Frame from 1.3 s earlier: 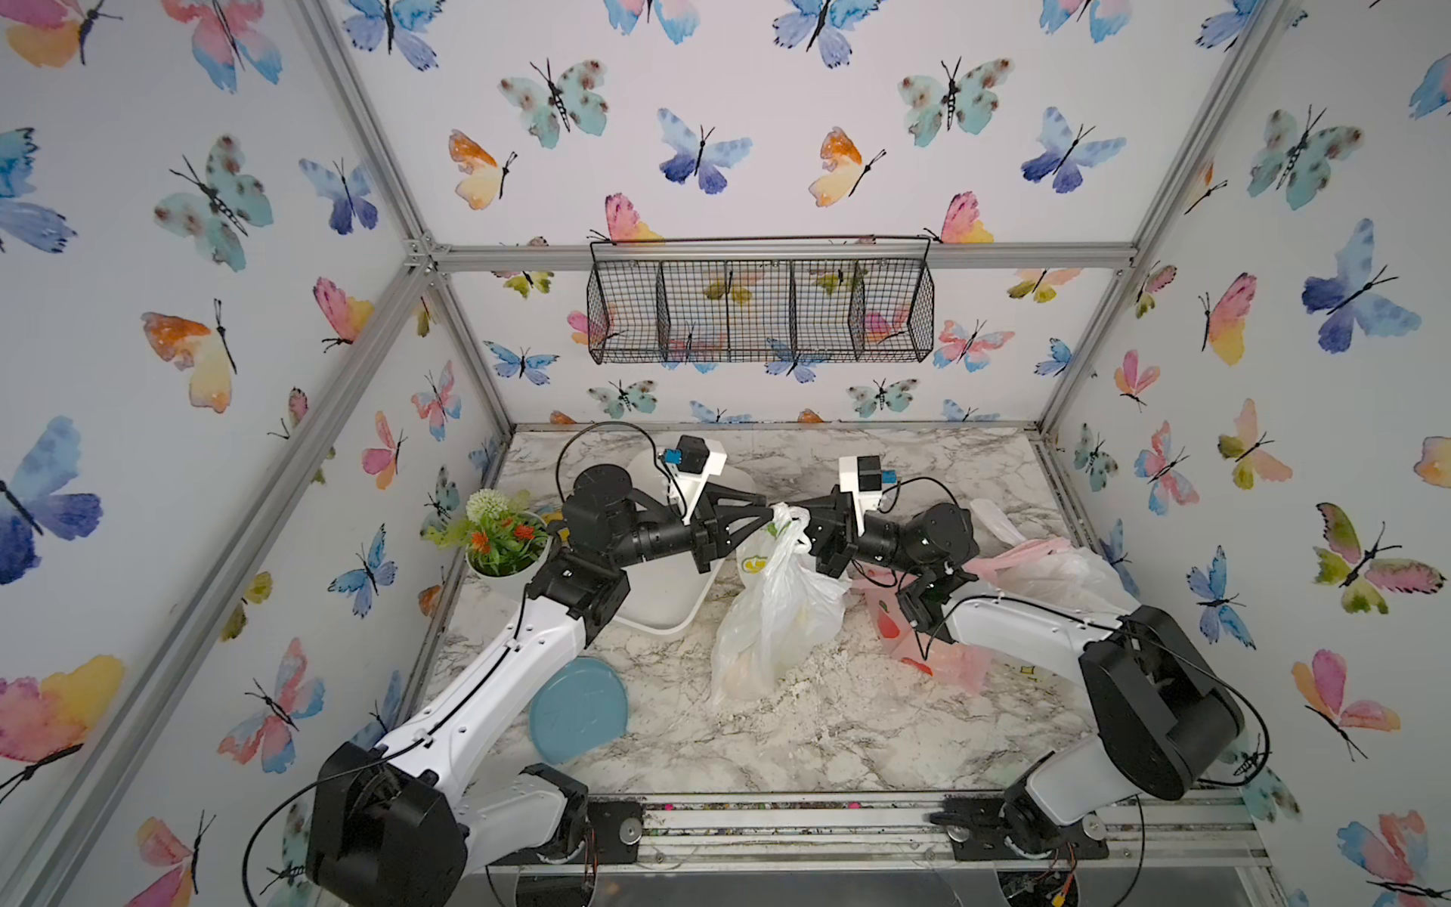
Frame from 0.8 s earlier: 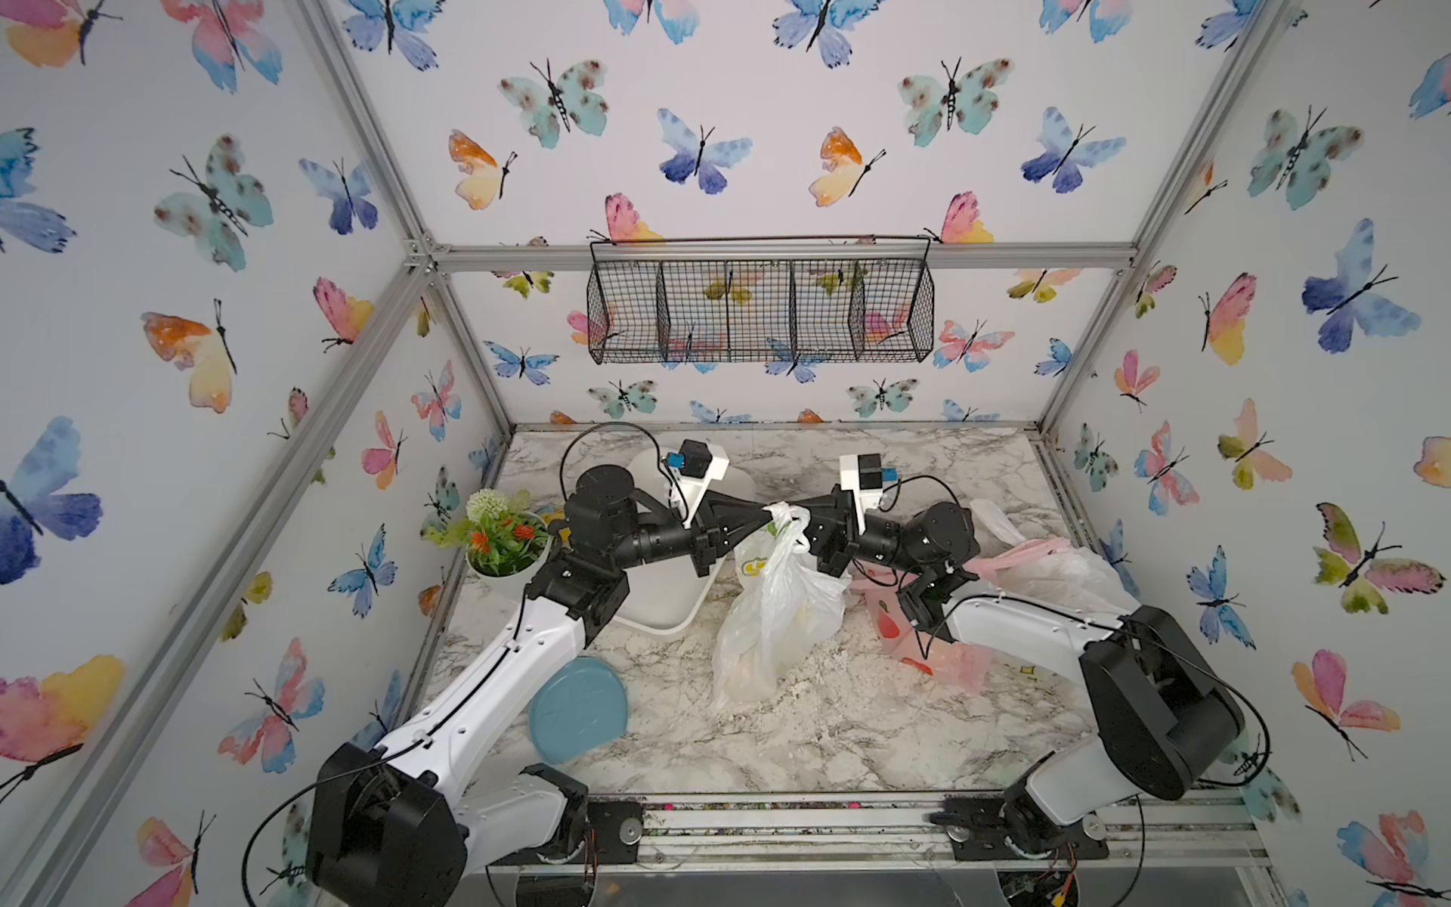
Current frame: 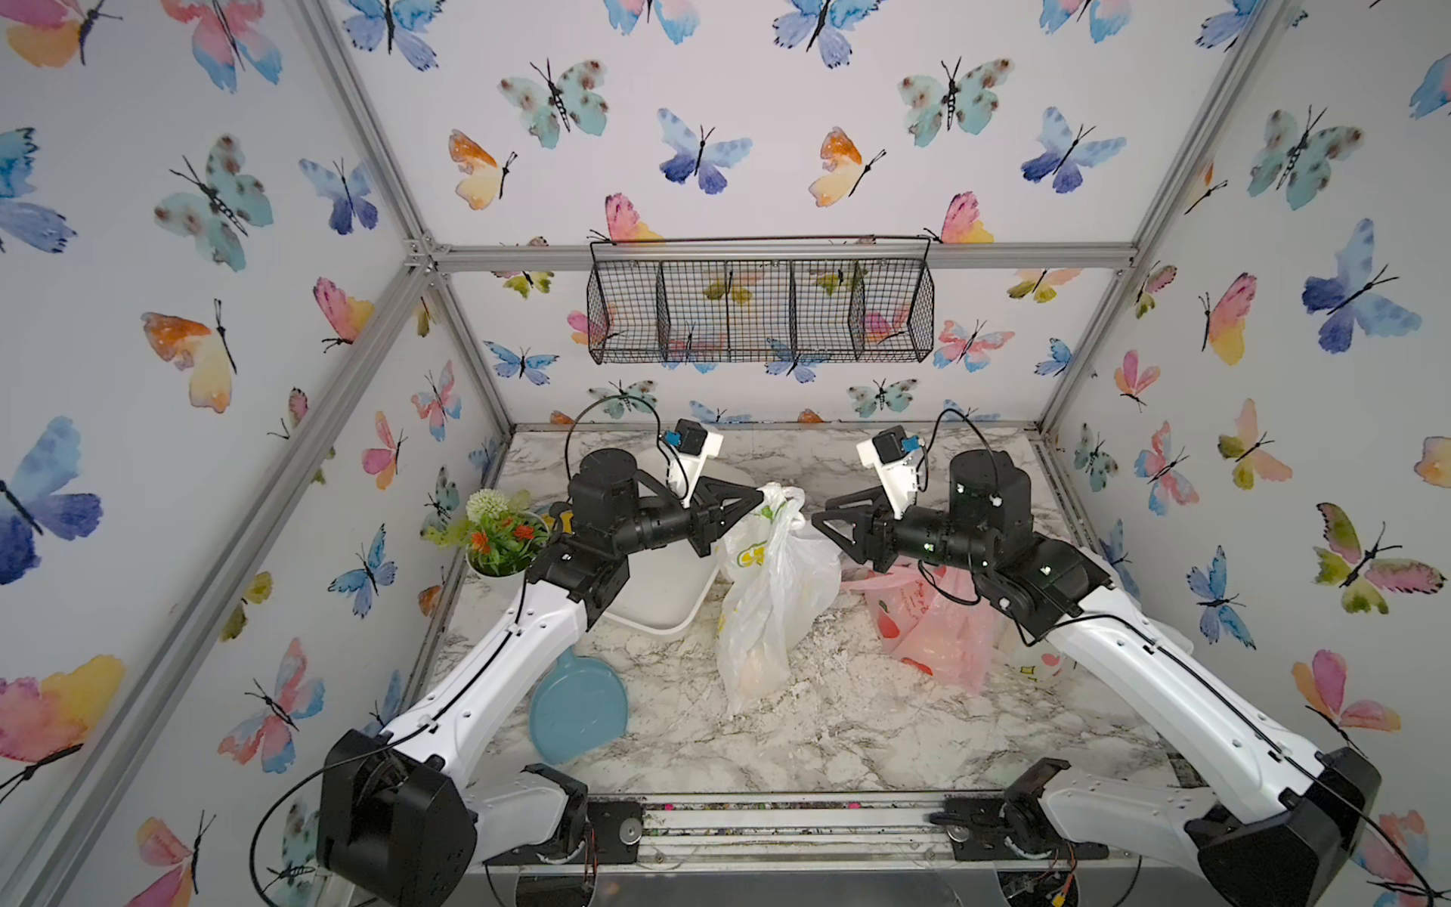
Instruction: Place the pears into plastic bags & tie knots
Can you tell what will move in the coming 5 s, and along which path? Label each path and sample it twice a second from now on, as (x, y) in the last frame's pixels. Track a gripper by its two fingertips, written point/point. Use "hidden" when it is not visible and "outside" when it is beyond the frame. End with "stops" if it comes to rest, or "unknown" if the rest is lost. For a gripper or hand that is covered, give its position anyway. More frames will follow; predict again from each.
white plastic bag with pear: (775, 599) (775, 596) (775, 601) (779, 604) (784, 606) (794, 607) (798, 608) (798, 608) (798, 610) (798, 613) (807, 602)
left gripper: (762, 492)/(762, 499) (764, 492)/(764, 499) (748, 506)/(748, 512) (723, 522)/(723, 529) (722, 537)/(722, 544) (718, 545)/(718, 552) (750, 565)/(750, 571) (766, 542)/(766, 549) (746, 551)/(746, 558) (725, 560)/(725, 567) (718, 561)/(718, 568)
right gripper: (825, 503)/(812, 519) (800, 512)/(789, 528) (800, 519)/(796, 533) (821, 529)/(823, 538) (827, 533)/(829, 540) (845, 536)/(846, 543) (850, 537)/(850, 544) (850, 537)/(850, 544) (859, 543)/(859, 550) (868, 548)/(868, 555) (885, 534)/(886, 542)

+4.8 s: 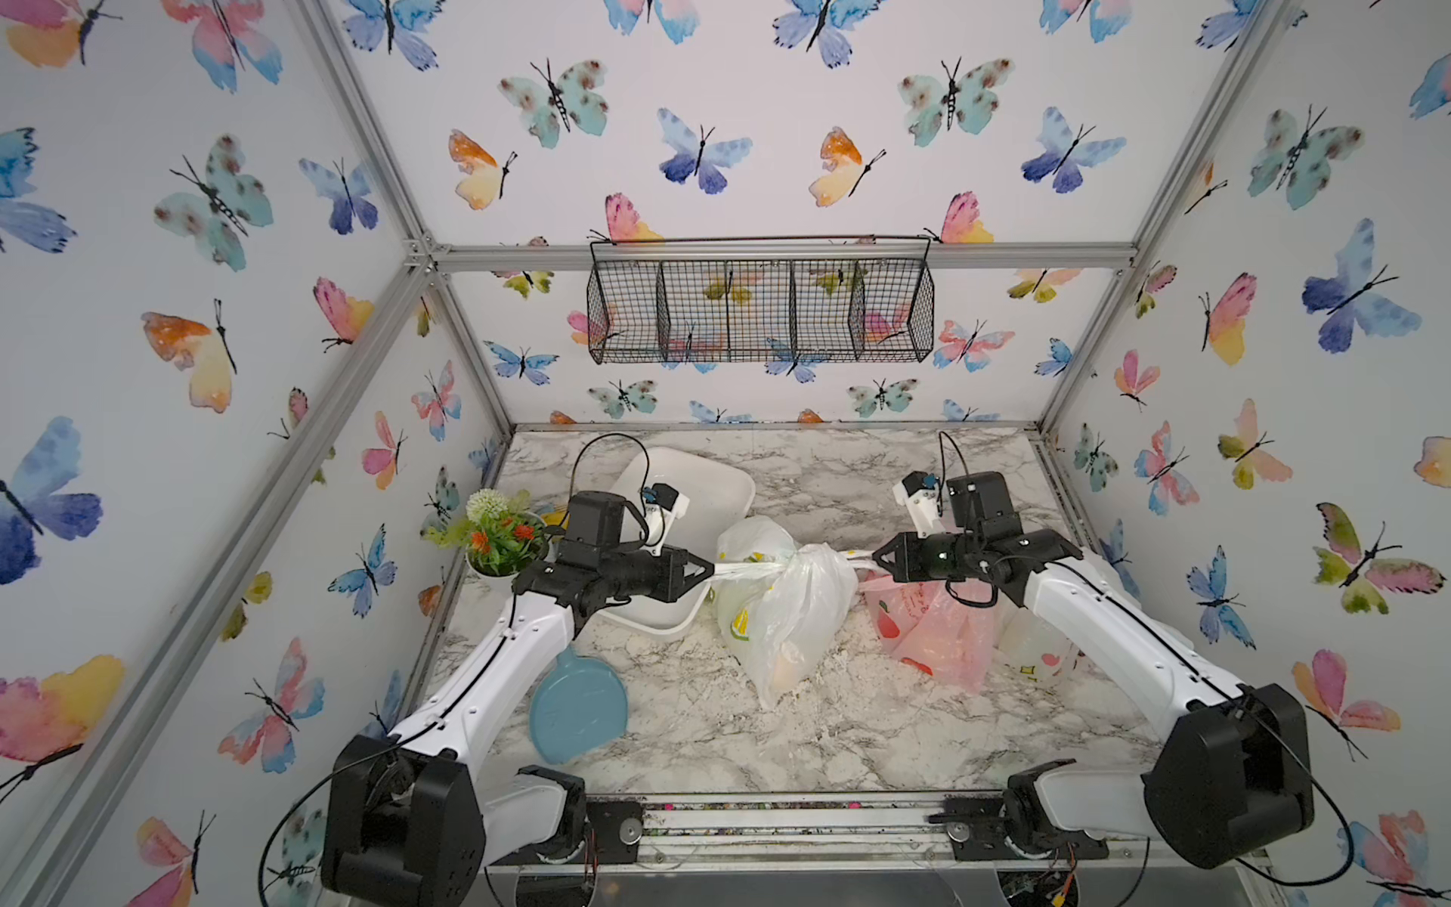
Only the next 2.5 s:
white plastic bag with pear: (798, 614) (816, 587) stops
left gripper: (714, 565)/(714, 571) (723, 558)/(723, 565) (596, 540)/(560, 551) (566, 564)/(510, 591) (592, 561)/(527, 568) (596, 553)/(533, 562)
right gripper: (873, 551)/(873, 558) (898, 515)/(900, 524) (982, 506)/(1007, 512) (977, 541)/(1021, 551) (961, 538)/(1025, 551) (959, 540)/(1025, 551)

